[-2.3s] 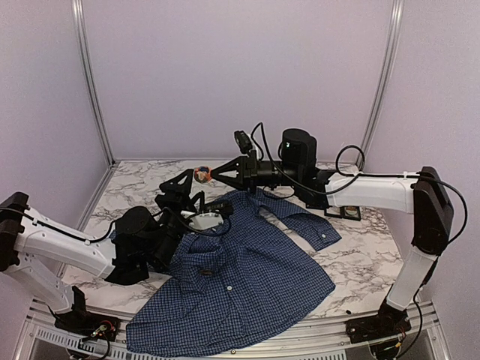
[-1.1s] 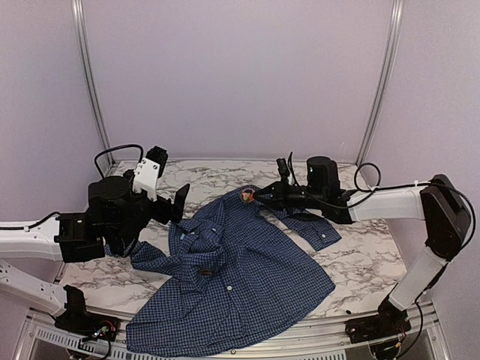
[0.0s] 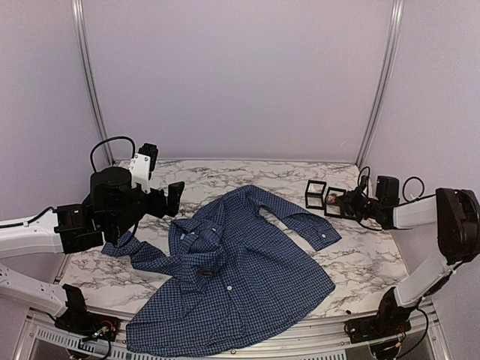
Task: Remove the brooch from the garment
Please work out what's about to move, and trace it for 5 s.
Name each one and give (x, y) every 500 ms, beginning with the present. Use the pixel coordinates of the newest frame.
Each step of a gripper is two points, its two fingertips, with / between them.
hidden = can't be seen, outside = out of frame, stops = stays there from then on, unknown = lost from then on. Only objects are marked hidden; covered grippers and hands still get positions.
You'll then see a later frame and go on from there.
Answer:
robot's left gripper: (150, 175)/(183, 184) (150, 172)/(183, 180) (150, 173)/(183, 181) (150, 174)/(183, 182) (152, 174)/(184, 183) (152, 175)/(184, 182) (153, 175)/(186, 183) (156, 179)/(187, 186) (161, 206)/(190, 210) (158, 243)/(184, 241) (169, 265)/(194, 264)
robot's right gripper: (336, 198)/(336, 198) (338, 209)/(338, 209) (337, 207)/(337, 207) (337, 206)/(337, 206) (337, 204)/(337, 204) (336, 203)/(338, 206) (338, 199)/(341, 204) (333, 193)/(338, 199) (293, 194)/(302, 197) (259, 218)/(268, 216) (236, 239)/(247, 230)

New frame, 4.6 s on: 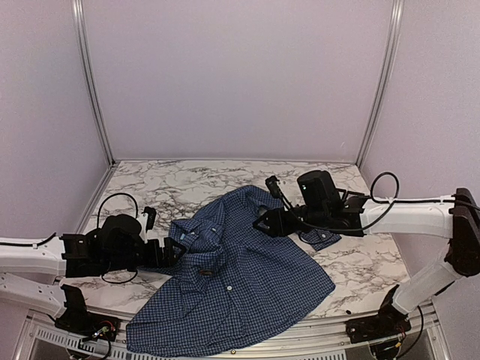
round red brooch with white back: (205, 272) (205, 272) (205, 272) (206, 271) (209, 266) (211, 259) (204, 251) (197, 236) (191, 233) (186, 235) (184, 236)
robot's left gripper: (160, 251)/(185, 249) (169, 269)/(194, 268) (173, 271)/(192, 271) (183, 258)/(184, 258) (190, 226)/(192, 226) (185, 249)/(199, 250) (185, 263)/(192, 264) (185, 236)/(185, 236) (182, 229)/(187, 229) (178, 236)/(183, 233) (179, 236)/(186, 231)
robot's right gripper: (253, 225)/(263, 222) (227, 242)/(240, 229) (211, 254)/(223, 239) (215, 257)/(218, 252) (218, 238)/(218, 238) (217, 233)/(218, 233) (212, 226)/(212, 225) (211, 222)/(211, 222) (202, 221)/(202, 221) (195, 217)/(195, 217) (192, 218)/(192, 218)

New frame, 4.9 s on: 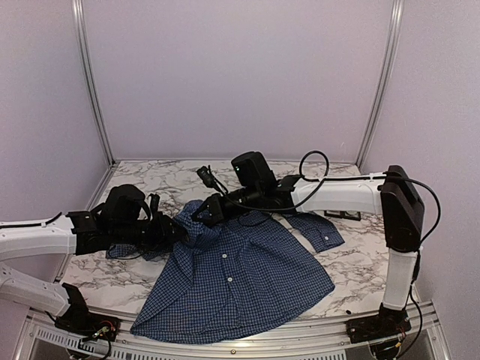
round red brooch with white back: (184, 236) (182, 237) (178, 239) (176, 237) (173, 224) (168, 217) (173, 208) (181, 205) (185, 203) (189, 202) (191, 202)
robot's left gripper: (180, 237)/(186, 232) (179, 237)/(183, 234) (175, 240)/(178, 238) (175, 239)/(175, 239) (172, 223)/(172, 223) (167, 216)/(167, 216) (170, 206)/(170, 206) (180, 205)/(180, 205) (184, 205)/(184, 205) (189, 204)/(189, 204) (191, 202)/(191, 202)
robot's right gripper: (192, 219)/(193, 219) (189, 218)/(189, 218) (184, 221)/(184, 221) (184, 223)/(185, 223) (191, 217)/(191, 217) (193, 215)/(193, 214) (192, 216)/(192, 216) (201, 202)/(211, 200) (192, 202)/(200, 202) (198, 201)/(201, 204) (197, 202)/(197, 202)

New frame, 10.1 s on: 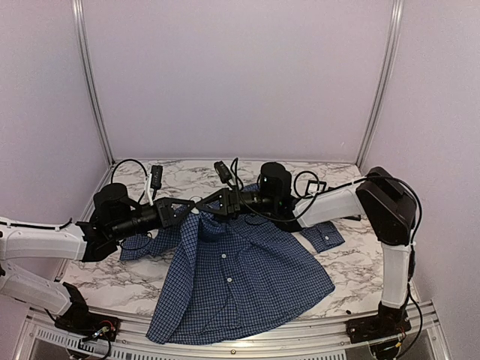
robot's right gripper: (196, 206)/(197, 208) (196, 208)/(196, 210) (198, 209)/(199, 212) (199, 206)/(200, 209) (199, 203)/(199, 205) (199, 204)/(199, 206) (198, 205)/(198, 206) (198, 206)/(198, 208) (198, 209)/(198, 211) (197, 210)/(199, 212) (203, 207)/(206, 207)

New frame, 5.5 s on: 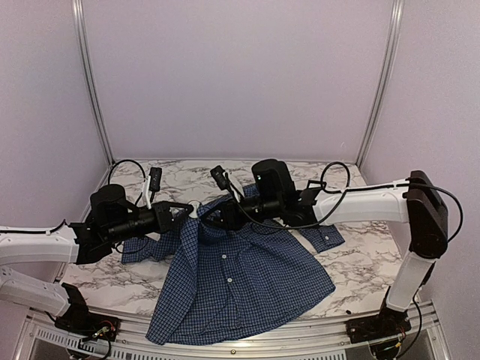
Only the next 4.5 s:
round red brooch with white back: (194, 209) (194, 210) (194, 212) (193, 216) (191, 218) (190, 218) (189, 216) (191, 207) (201, 194) (215, 181)
robot's left gripper: (192, 208)/(192, 208) (192, 209)/(192, 209) (192, 212)/(192, 212) (191, 215)/(191, 215) (190, 218)/(190, 218) (187, 217)/(187, 217) (186, 215)/(186, 215) (188, 207)/(188, 207) (197, 193)/(197, 193) (213, 180)/(213, 180)
robot's right gripper: (201, 219)/(205, 217) (203, 218)/(204, 218) (204, 218)/(204, 218) (204, 218)/(204, 217) (204, 217)/(204, 217) (203, 218)/(205, 217) (200, 219)/(208, 214) (200, 211)/(209, 206) (213, 197)/(220, 194) (227, 184)/(230, 183)

